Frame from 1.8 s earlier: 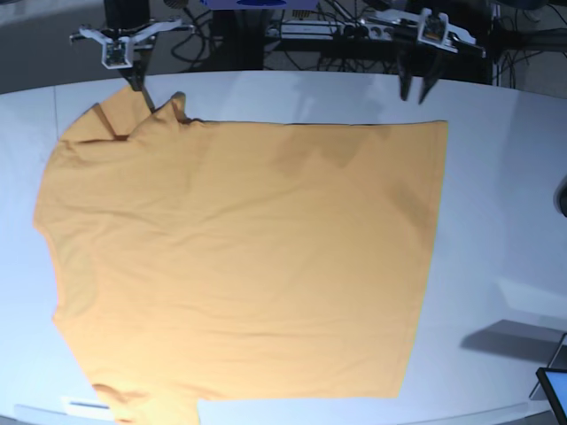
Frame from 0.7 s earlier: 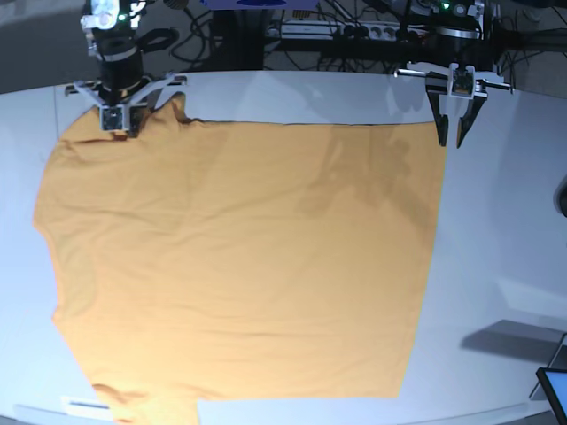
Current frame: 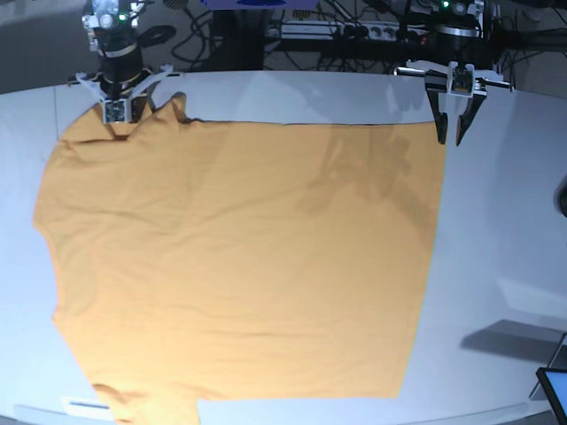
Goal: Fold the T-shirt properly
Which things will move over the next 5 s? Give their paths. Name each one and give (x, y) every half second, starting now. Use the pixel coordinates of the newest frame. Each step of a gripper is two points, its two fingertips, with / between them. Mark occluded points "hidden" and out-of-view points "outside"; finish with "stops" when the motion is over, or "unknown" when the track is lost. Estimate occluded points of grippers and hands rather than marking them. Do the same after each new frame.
robot's left gripper: (455, 140)/(442, 138) (455, 136)/(442, 135) (455, 135)/(441, 134) (454, 135)/(441, 134) (455, 135)/(442, 134) (455, 134)/(441, 133) (472, 124)/(459, 124) (470, 122)/(457, 121) (470, 121)/(457, 121) (470, 116)/(458, 116) (470, 117)/(457, 116)
robot's right gripper: (132, 120)/(132, 120) (100, 115)/(99, 115) (96, 100)/(96, 100) (84, 78)/(84, 78) (82, 78)/(82, 78) (46, 121)/(46, 120) (1, 106)/outside (26, 111)/outside (39, 128)/(13, 130) (63, 133)/(37, 135) (65, 149)/(39, 151)

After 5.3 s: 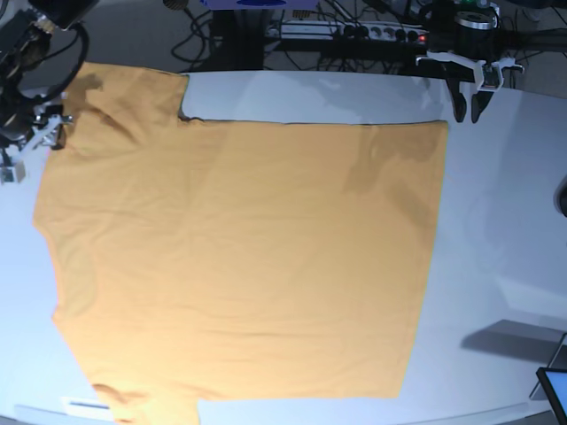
robot's left gripper: (470, 116)/(457, 116) (470, 116)/(457, 116) (470, 116)/(457, 116) (474, 116)/(462, 116) (481, 117)/(467, 117) (486, 112)/(471, 115) (467, 102)/(454, 105) (469, 102)/(452, 104) (478, 104)/(462, 106) (470, 122)/(453, 124) (440, 129)/(423, 129)
robot's right gripper: (60, 145)/(37, 144) (69, 146)/(49, 144) (71, 150)/(51, 148) (80, 152)/(71, 152) (76, 150)/(75, 150) (75, 148)/(75, 148) stops

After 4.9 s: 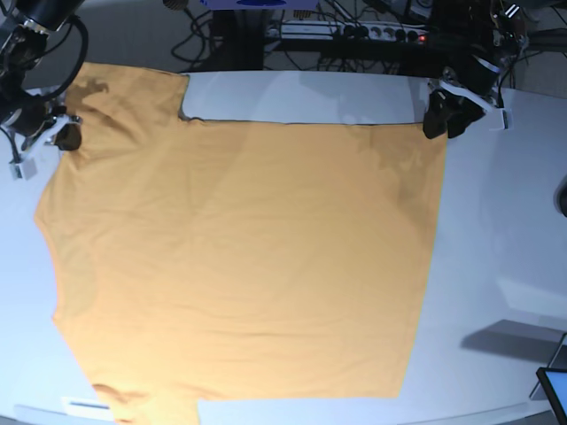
orange T-shirt: (234, 248) (234, 248) (234, 248) (234, 246) (234, 244) (234, 237) (235, 238) (236, 242) (241, 252) (255, 274) (257, 282)
robot's left gripper: (442, 129)/(425, 129) (438, 129)/(421, 130) (433, 139)/(421, 139) (411, 141)/(411, 141) (412, 132)/(411, 132) (414, 126)/(413, 126) (435, 135)/(434, 135) (434, 141)/(433, 141) (443, 160)/(442, 160) (467, 183)/(466, 183) (488, 211)/(487, 211)
robot's right gripper: (76, 144)/(75, 144) (76, 144)/(75, 144) (76, 144)/(75, 144) (76, 144)/(75, 144) (75, 141)/(74, 141) (60, 136)/(59, 136) (54, 149)/(53, 149) (51, 164)/(50, 164) (63, 188)/(62, 188) (73, 226)/(72, 227) (78, 248)/(77, 249)

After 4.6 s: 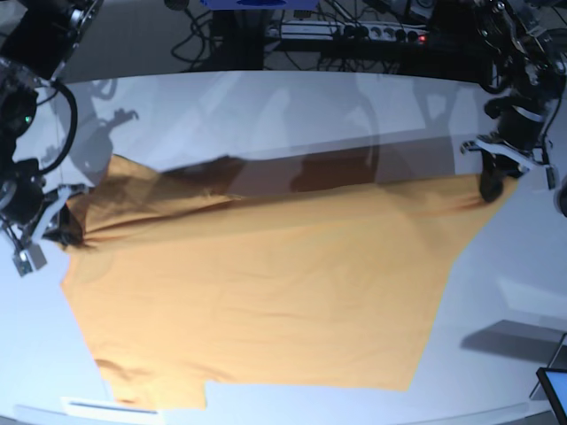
orange T-shirt: (258, 279) (257, 283) (256, 286) (254, 288) (253, 289) (252, 290) (255, 290) (252, 293) stops
robot's left gripper: (481, 191)/(480, 191) (480, 208)/(479, 208) (481, 225)/(481, 225) (466, 256)/(465, 256) (458, 263)/(457, 263) (459, 255)/(458, 255) (463, 264)/(462, 265) (446, 280)/(445, 281) (456, 284)/(445, 285) (480, 293)/(436, 301) (464, 288)/(452, 289)
robot's right gripper: (75, 236)/(74, 237) (79, 245)/(78, 245) (98, 248)/(97, 248) (97, 253)/(96, 253) (94, 250)/(93, 250) (93, 255)/(92, 255) (116, 263)/(115, 263) (97, 274)/(96, 274) (103, 283)/(90, 285) (108, 280)/(84, 284) (98, 287)/(97, 287)

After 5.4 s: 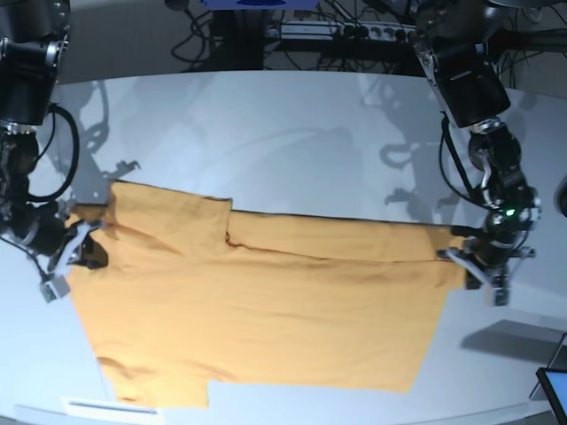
orange T-shirt: (252, 294) (252, 294) (252, 294) (253, 293) (255, 291) (257, 286) (254, 283) (249, 281) (246, 280) (242, 278) (240, 274)
robot's left gripper: (461, 282)/(460, 282) (430, 272)/(429, 271) (432, 275)/(431, 275) (427, 271)/(425, 271) (427, 255)/(426, 254) (435, 219)/(434, 218) (468, 238)/(467, 238) (463, 232)/(462, 232) (426, 255)/(425, 254) (417, 234)/(416, 233) (418, 208)/(417, 208)
robot's right gripper: (104, 264)/(104, 264) (107, 257)/(107, 257) (113, 255)/(113, 255) (122, 243)/(122, 243) (123, 238)/(123, 238) (121, 229)/(120, 229) (110, 226)/(110, 226) (96, 224)/(96, 224) (91, 221)/(90, 221) (80, 217)/(80, 217) (76, 208)/(76, 208)

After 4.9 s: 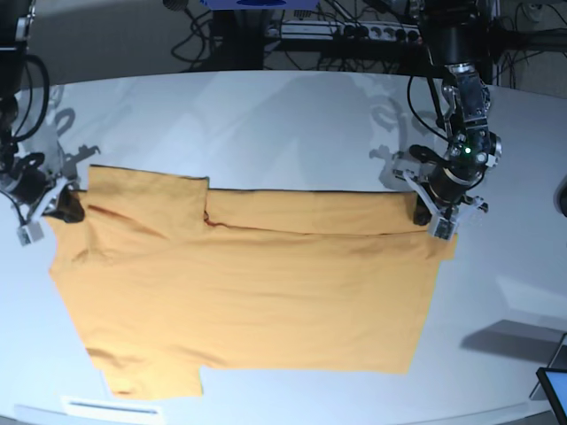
orange T-shirt: (241, 275) (237, 267) (229, 253) (229, 253) (229, 253) (232, 246) (215, 238) (210, 235) stops
robot's left gripper: (415, 215)/(414, 215) (417, 183)/(415, 182) (417, 172)/(416, 172) (435, 208)/(433, 208) (431, 211)/(430, 210) (430, 174)/(429, 173) (452, 167)/(451, 166) (450, 156)/(449, 156) (451, 167)/(449, 166) (395, 191)/(394, 190) (389, 181)/(387, 180)
robot's right gripper: (78, 211)/(78, 211) (73, 198)/(72, 198) (63, 179)/(62, 179) (63, 179)/(62, 180) (63, 180)/(63, 180) (64, 178)/(63, 178) (45, 168)/(45, 168) (43, 158)/(43, 158) stops

